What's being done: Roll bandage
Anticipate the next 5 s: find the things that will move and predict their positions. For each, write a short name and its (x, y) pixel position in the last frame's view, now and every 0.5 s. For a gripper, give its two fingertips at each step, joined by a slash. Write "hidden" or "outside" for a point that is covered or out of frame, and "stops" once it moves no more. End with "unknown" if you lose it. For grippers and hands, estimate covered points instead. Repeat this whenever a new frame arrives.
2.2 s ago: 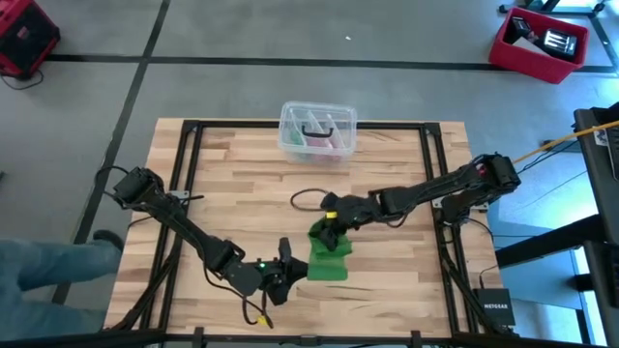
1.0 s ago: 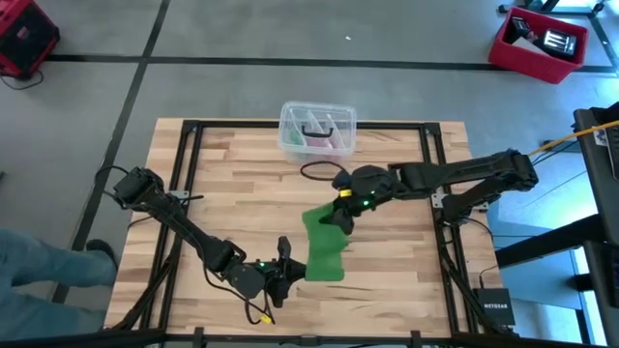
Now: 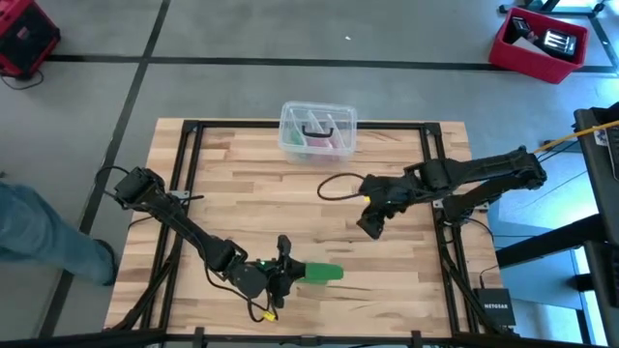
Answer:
green bandage: (317, 273) (320, 258) (322, 251) (323, 250) (323, 255) (321, 259) (318, 258) (319, 240) (324, 244) (329, 248) (337, 247)
robot's left gripper: (311, 270)/(311, 271) (310, 259)/(310, 260) (308, 246)/(309, 248) (308, 247)/(308, 249) (309, 254)/(309, 255) (308, 254)/(308, 255) (301, 253)/(301, 254) (296, 217)/(296, 218) (300, 202)/(300, 204) (301, 190)/(301, 192) (314, 218)/(314, 219)
robot's right gripper: (357, 225)/(364, 214) (361, 243)/(366, 226) (344, 253)/(349, 236) (333, 264)/(334, 246) (314, 259)/(315, 241) (311, 251)/(311, 249) (318, 254)/(319, 254) (318, 264)/(319, 263) (323, 296)/(323, 296) (331, 312)/(331, 312) (335, 273)/(335, 273)

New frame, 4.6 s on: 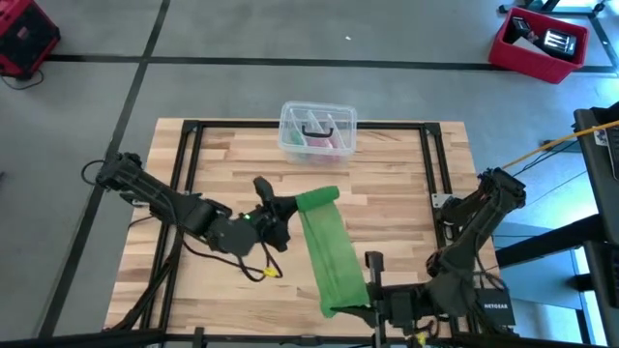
green bandage: (330, 248) (339, 247) (340, 236) (336, 230) (333, 239) (335, 246) (334, 236) (331, 229) (323, 225) (314, 232) (303, 263)
robot's left gripper: (303, 194)/(303, 196) (315, 225)/(315, 226) (316, 260)/(316, 261) (313, 270)/(313, 271) (314, 280)/(314, 281) (320, 271)/(320, 271) (321, 252)/(321, 252) (317, 253)/(317, 253) (298, 245)/(297, 246) (287, 244)/(286, 245) (287, 276)/(286, 278)
robot's right gripper: (332, 311)/(332, 311) (336, 262)/(336, 262) (334, 205)/(335, 204) (334, 168)/(334, 168) (319, 187)/(319, 187) (318, 214)/(318, 214) (317, 220)/(319, 212) (330, 207)/(329, 201) (339, 204)/(337, 199) (339, 209)/(341, 203) (343, 203)/(348, 197)

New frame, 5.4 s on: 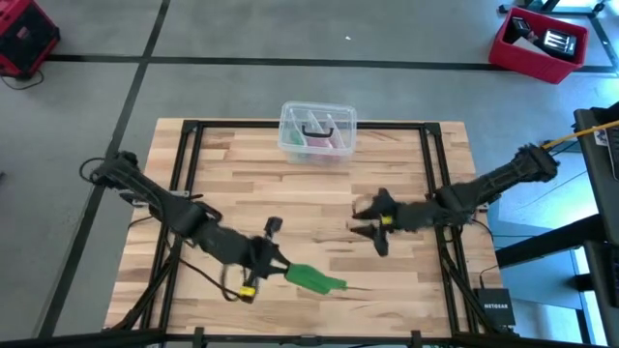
green bandage: (313, 279) (327, 261) (336, 258) (334, 267) (330, 280) (331, 264) (332, 256) (336, 240) (338, 235) (337, 238) (332, 258)
robot's left gripper: (295, 270)/(295, 272) (308, 249)/(307, 250) (318, 253)/(318, 254) (317, 259)/(317, 261) (305, 295)/(304, 297) (318, 264)/(318, 266) (318, 250)/(318, 252) (322, 237)/(322, 239) (325, 229)/(325, 231) (323, 236)/(323, 237) (311, 261)/(311, 262)
robot's right gripper: (350, 229)/(352, 218) (357, 249)/(358, 234) (358, 274)/(358, 256) (347, 260)/(348, 252) (350, 232)/(351, 231) (337, 236)/(338, 235) (341, 248)/(344, 230) (356, 255)/(364, 233) (348, 246)/(361, 228) (338, 226)/(344, 218) (358, 249)/(358, 248)

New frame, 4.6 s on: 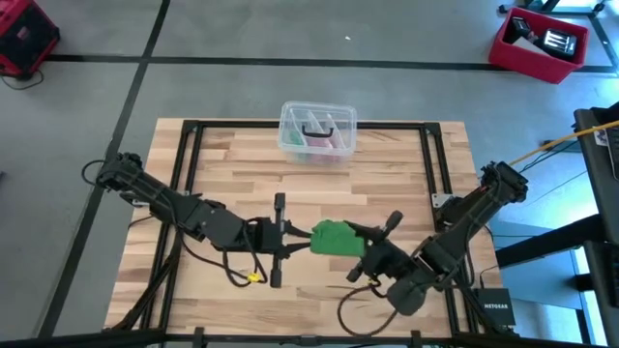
green bandage: (337, 240) (330, 264) (330, 255) (330, 244) (328, 251) (326, 259) (325, 260) (326, 259) (327, 256) (323, 257) (317, 268)
robot's left gripper: (321, 239)/(321, 241) (307, 262)/(307, 263) (303, 262)/(303, 264) (315, 233)/(316, 235) (313, 244)/(313, 246) (312, 256)/(312, 258) (312, 256)/(311, 258) (312, 256)/(311, 258) (312, 252)/(312, 254) (312, 243)/(311, 245) (291, 291)/(290, 293)
robot's right gripper: (343, 224)/(344, 223) (363, 257)/(363, 257) (359, 247)/(359, 246) (341, 251)/(347, 235) (364, 261)/(372, 238) (349, 263)/(357, 243) (340, 260)/(345, 241) (343, 270)/(344, 247) (321, 257)/(325, 236) (320, 239)/(321, 235) (330, 234)/(330, 233)

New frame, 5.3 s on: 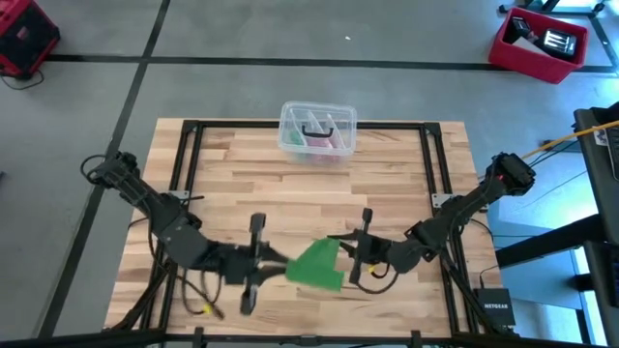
green bandage: (316, 267) (326, 240) (324, 248) (324, 247) (323, 246) (324, 242) (329, 227) (333, 219) (332, 221) (331, 223) (329, 233)
robot's left gripper: (298, 269)/(298, 271) (311, 238)/(311, 239) (309, 244)/(309, 246) (309, 244)/(309, 245) (304, 244)/(304, 246) (307, 242)/(307, 243) (316, 216)/(317, 217) (317, 219)/(317, 221) (318, 221)/(318, 223) (318, 223)/(318, 224) (314, 233)/(314, 234)
robot's right gripper: (327, 235)/(327, 235) (325, 243)/(329, 229) (332, 256)/(335, 237) (325, 249)/(326, 242) (336, 255)/(336, 254) (344, 245)/(347, 237) (343, 270)/(345, 249) (314, 235)/(319, 218) (300, 238)/(304, 220) (308, 240)/(313, 223) (324, 266)/(329, 250)

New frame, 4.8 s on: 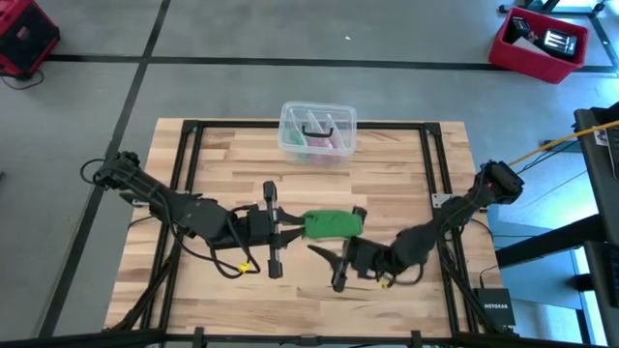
green bandage: (332, 224) (327, 238) (326, 242) (322, 256) (320, 269) stops
robot's left gripper: (317, 224)/(317, 226) (313, 238)/(313, 239) (313, 238)/(313, 240) (308, 251)/(308, 252) (303, 271)/(303, 273) (305, 267)/(304, 269) (308, 258)/(307, 259) (308, 258)/(308, 260) (308, 258)/(308, 260) (308, 259)/(307, 261) (304, 267)/(303, 269)
robot's right gripper: (309, 248)/(314, 231) (346, 264)/(353, 249) (327, 236)/(336, 221) (341, 236)/(341, 235) (338, 250)/(338, 250) (340, 243)/(343, 234) (343, 279)/(346, 256) (327, 266)/(331, 246) (336, 268)/(341, 247) (319, 262)/(323, 244) (329, 255)/(329, 254)

